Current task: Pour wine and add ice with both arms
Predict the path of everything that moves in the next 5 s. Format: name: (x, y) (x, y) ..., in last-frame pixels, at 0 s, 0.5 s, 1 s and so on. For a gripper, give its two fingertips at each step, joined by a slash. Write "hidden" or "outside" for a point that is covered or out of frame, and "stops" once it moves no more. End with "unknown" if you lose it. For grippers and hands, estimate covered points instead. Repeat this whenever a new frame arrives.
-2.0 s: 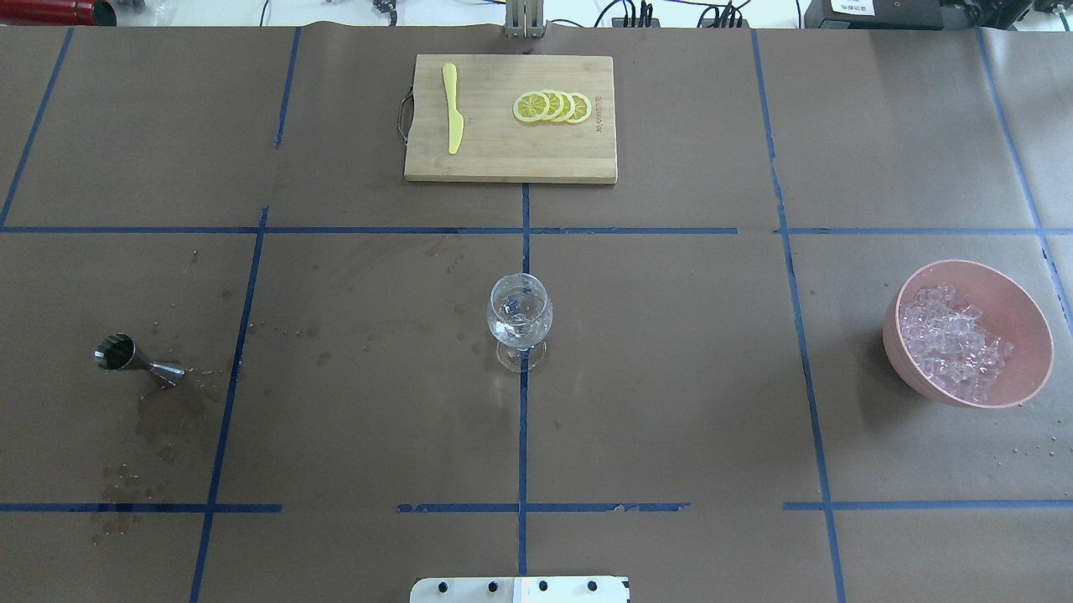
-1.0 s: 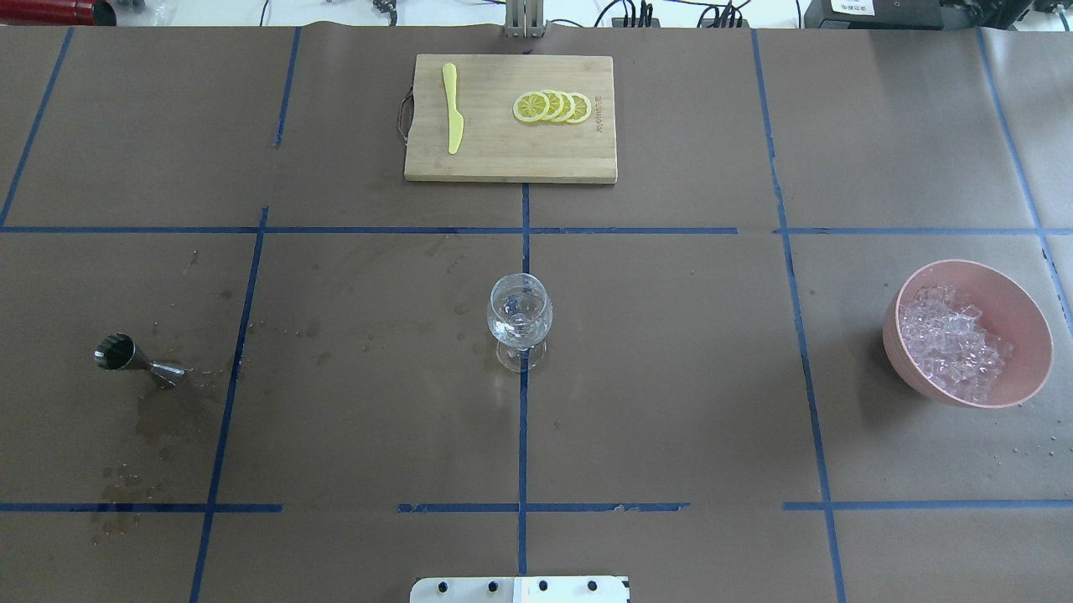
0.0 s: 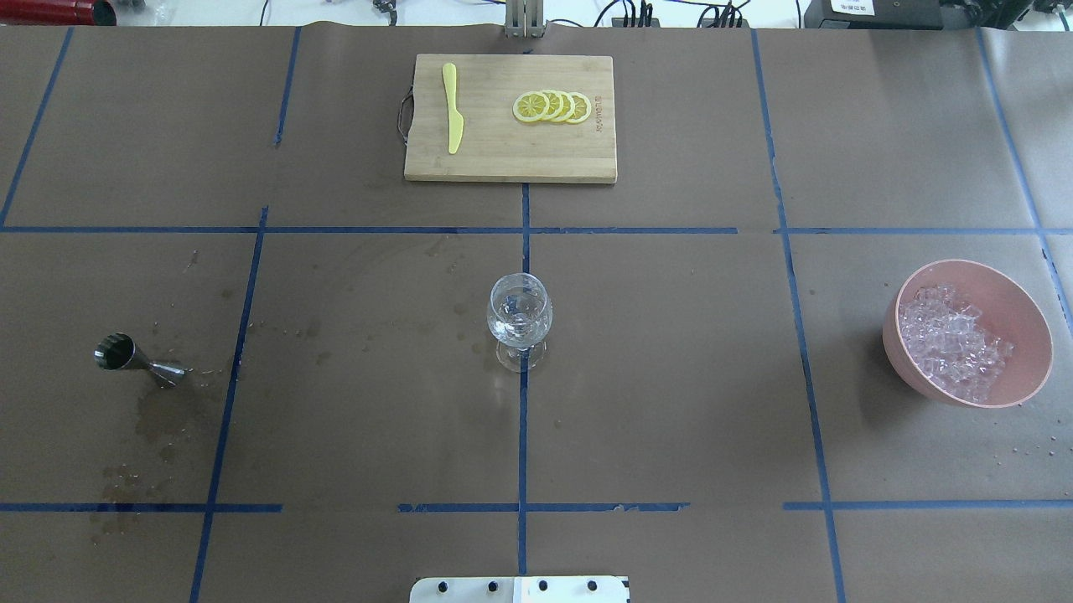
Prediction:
robot's left gripper: outside outside outside outside/(14, 356) (21, 360)/(71, 391) (59, 384)/(111, 409) (78, 386)/(132, 405) (86, 378)/(143, 395) (100, 368)/(159, 381) (115, 362)/(170, 373) (120, 362)/(167, 372)

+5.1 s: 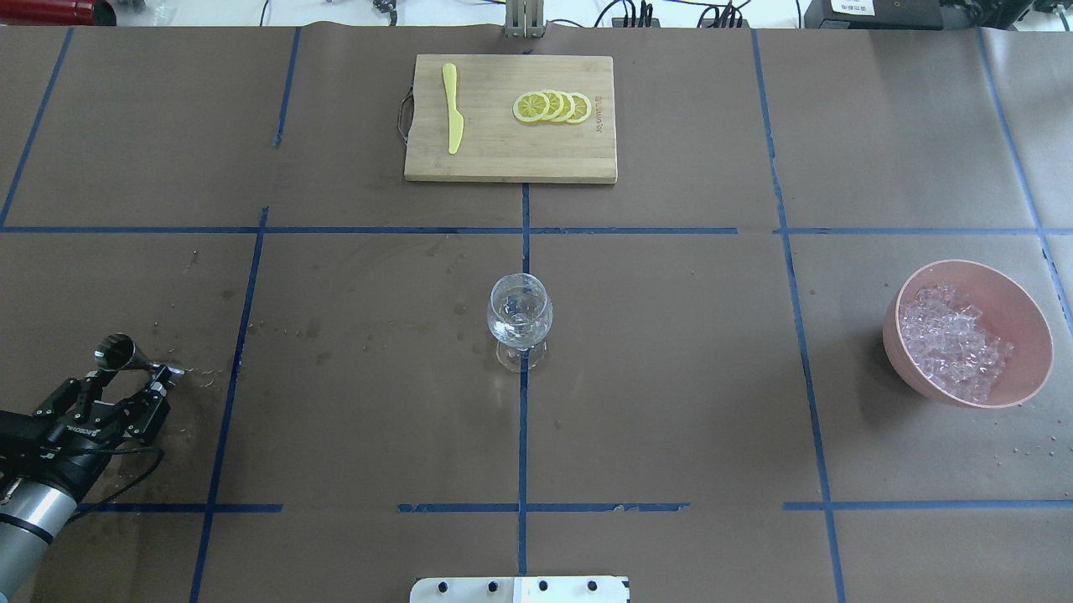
steel jigger: (141, 362) (137, 358) (137, 357) (138, 349) (155, 334) (259, 306) (359, 279) (400, 274) (441, 269) (461, 264) (464, 261)
robot's left gripper: (120, 362)/(166, 371) (136, 359)/(158, 363) (145, 357)/(159, 360) (141, 351)/(155, 353) (162, 332)/(176, 335) (262, 301)/(278, 306) (363, 281)/(379, 287) (414, 269)/(431, 276) (431, 267)/(446, 276) (447, 263)/(459, 273) (453, 255)/(462, 266)

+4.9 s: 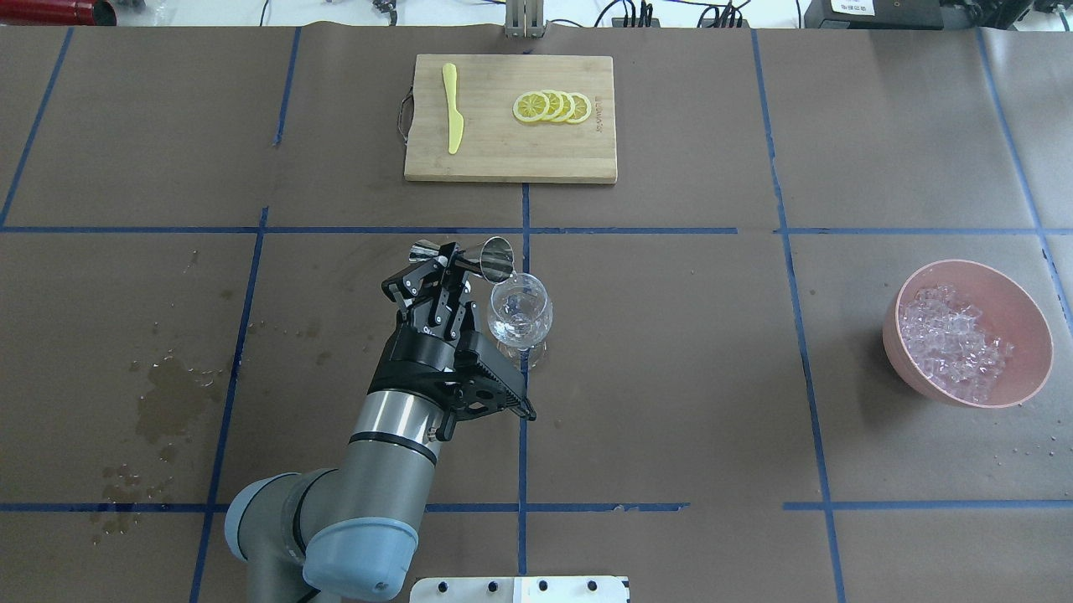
steel jigger: (464, 260) (464, 267) (465, 266) (465, 263) (464, 259) (458, 248) (410, 249) (307, 267) (169, 296) (120, 325) (89, 344)
robot's left gripper: (452, 254)/(462, 266) (454, 261)/(460, 273) (457, 259)/(459, 271) (459, 258)/(459, 269) (459, 254)/(458, 266) (454, 238)/(456, 251) (412, 242)/(423, 254) (291, 265)/(308, 274) (182, 294)/(197, 300) (116, 332)/(130, 337) (99, 345)/(112, 350)
robot's right gripper: (1070, 264)/outside (1070, 264)/outside (1070, 264)/outside (1070, 264)/outside (1070, 264)/outside (1070, 264)/outside (1067, 256)/outside (1051, 241)/outside stops

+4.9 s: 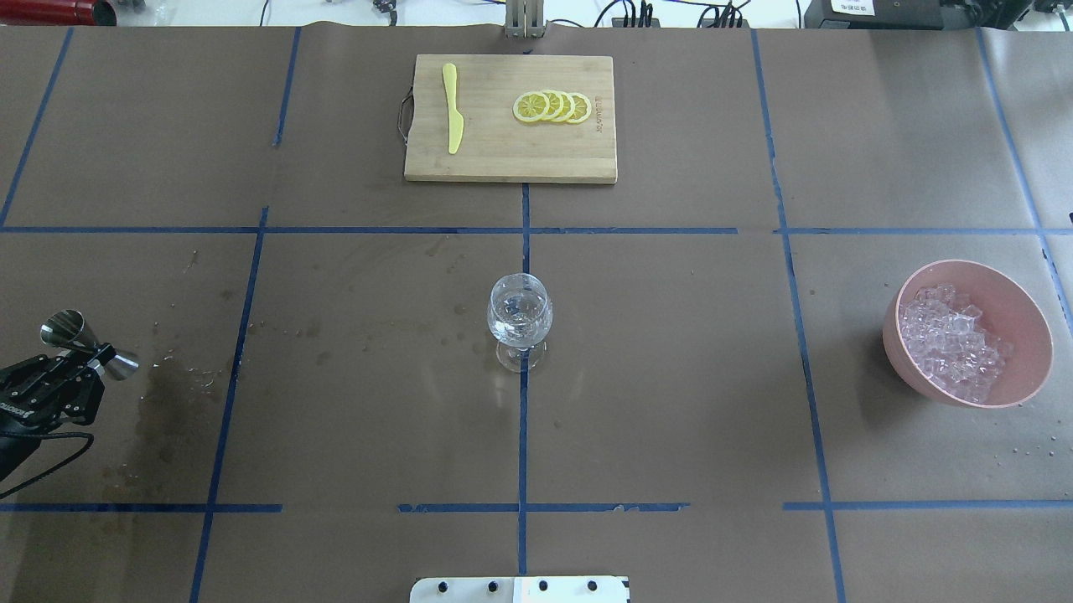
steel jigger: (89, 343) (91, 350) (95, 357) (98, 361) (99, 365) (100, 370) stops
robot's left gripper: (100, 344)/(113, 348) (99, 350)/(112, 355) (105, 359)/(117, 364) (108, 363)/(120, 368) (109, 364)/(121, 369) (92, 361)/(131, 376) (95, 368)/(139, 387) (76, 392)/(118, 416) (38, 417)/(79, 444) outside outside
robot's right gripper: (1052, 244)/outside (1051, 244)/outside (1049, 245)/outside (1048, 246)/outside (1048, 246)/outside (1048, 246)/outside (1048, 246)/outside (1048, 246)/outside (1048, 245)/outside (1037, 239)/outside (1011, 254)/(1069, 260)

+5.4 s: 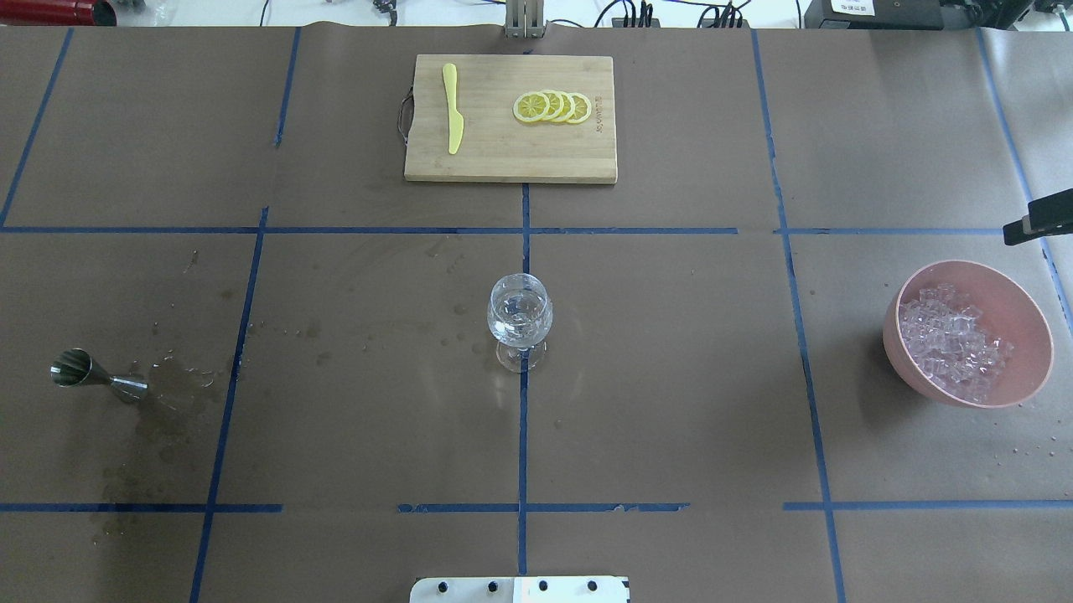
clear ice cube: (946, 322) (946, 322) (946, 322) (946, 322) (945, 321) (944, 311) (800, 305) (645, 300) (522, 300) (502, 297) (512, 306)
robot's right gripper: (988, 257)/(1051, 268) (967, 306)/(1036, 316) (929, 327)/(997, 339) (912, 337)/(974, 347) (928, 342)/(956, 347) (929, 334)/(945, 337) (869, 295)/(884, 300) (670, 300)/(685, 309) (533, 335)/(549, 345) (514, 325)/(530, 335) (506, 304)/(522, 314)

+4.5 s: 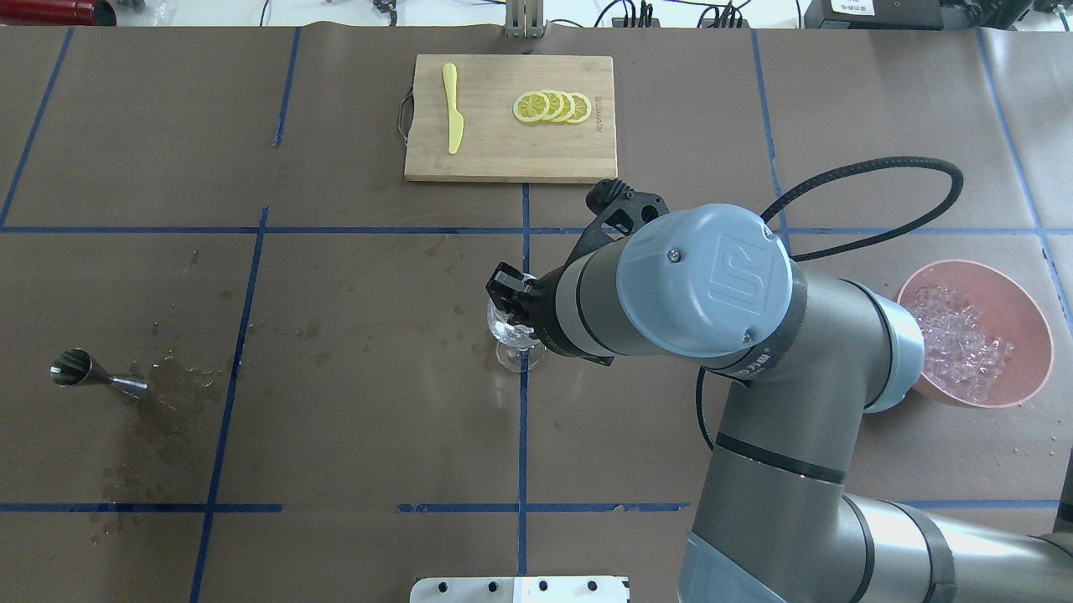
clear ice cube: (501, 296) (512, 306) (520, 313) stops
robot's right gripper: (514, 324)/(530, 335) (506, 303)/(522, 314) (491, 292)/(525, 314) (553, 269)/(617, 314) (729, 240)/(798, 270) (903, 193)/(976, 205) (1030, 173)/outside outside outside outside outside

